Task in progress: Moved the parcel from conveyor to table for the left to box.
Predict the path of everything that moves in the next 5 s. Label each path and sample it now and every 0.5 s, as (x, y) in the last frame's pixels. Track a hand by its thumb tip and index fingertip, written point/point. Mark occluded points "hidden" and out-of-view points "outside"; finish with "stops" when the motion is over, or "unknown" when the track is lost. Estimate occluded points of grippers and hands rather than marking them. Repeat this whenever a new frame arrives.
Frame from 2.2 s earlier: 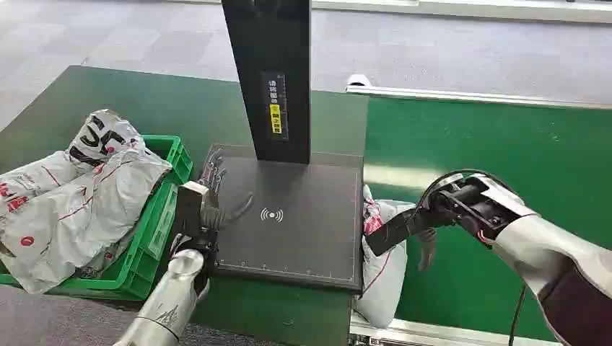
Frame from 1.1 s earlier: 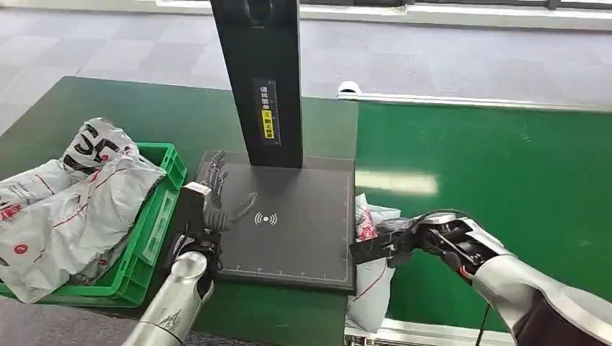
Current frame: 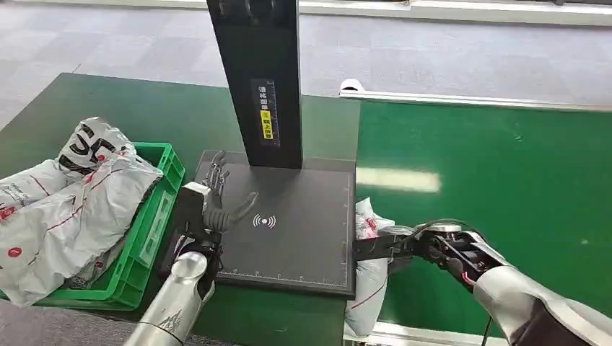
white plastic parcel with red markings: (369, 267) (377, 204) (385, 141) (403, 156) (398, 153) (337, 193) (249, 257) (259, 254) (274, 231) (293, 199) (294, 199)
left robot hand: (256, 193)/(224, 152) (240, 201)/(204, 160) (224, 208)/(185, 168) (223, 208)/(185, 168) (223, 208)/(185, 168) (217, 197)/(175, 162) (211, 181)/(161, 155) (211, 182)/(162, 157) (209, 181)/(159, 156) stops
right robot hand: (388, 270)/(379, 234) (397, 192)/(400, 163) (405, 115)/(421, 92) (410, 112)/(422, 93) (411, 112)/(423, 92) (358, 149)/(366, 130) (275, 208)/(281, 190) (278, 206)/(284, 190) (292, 191)/(301, 175) (310, 181)/(320, 149) (310, 184)/(330, 135)

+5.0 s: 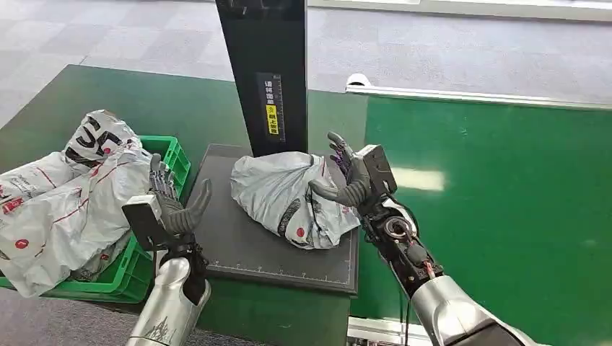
white plastic parcel with red markings: (294, 199) (295, 199) (300, 199) (311, 200) (317, 203) (319, 206) (309, 200) (279, 185) (227, 167) (160, 170) (78, 214)
left robot hand: (208, 179)/(157, 154) (218, 179)/(169, 152) (253, 178)/(223, 148) (299, 179)/(297, 148) (311, 193)/(311, 166) (314, 206)/(314, 187) (298, 197)/(297, 173) (249, 172)/(250, 147) (176, 150)/(178, 124) (103, 142)/(98, 112) (27, 153)/(3, 119)
right robot hand: (310, 184)/(330, 135) (313, 182)/(330, 132) (336, 166)/(353, 117) (368, 142)/(390, 95) (370, 141)/(396, 91) (371, 145)/(399, 93) (376, 152)/(405, 100) (390, 159)/(419, 107) (405, 171)/(434, 119) (413, 188)/(443, 135) (422, 205)/(454, 148)

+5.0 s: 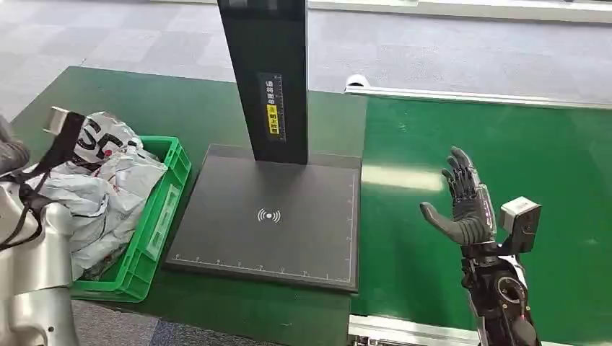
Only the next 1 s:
white plastic parcel with red markings: (78, 214) (84, 224) (88, 229)
left robot hand: (27, 153)/(3, 119) (55, 161)/(27, 112) (73, 165)/(41, 108)
right robot hand: (422, 205)/(454, 148) (416, 199)/(447, 142) (412, 196)/(443, 139)

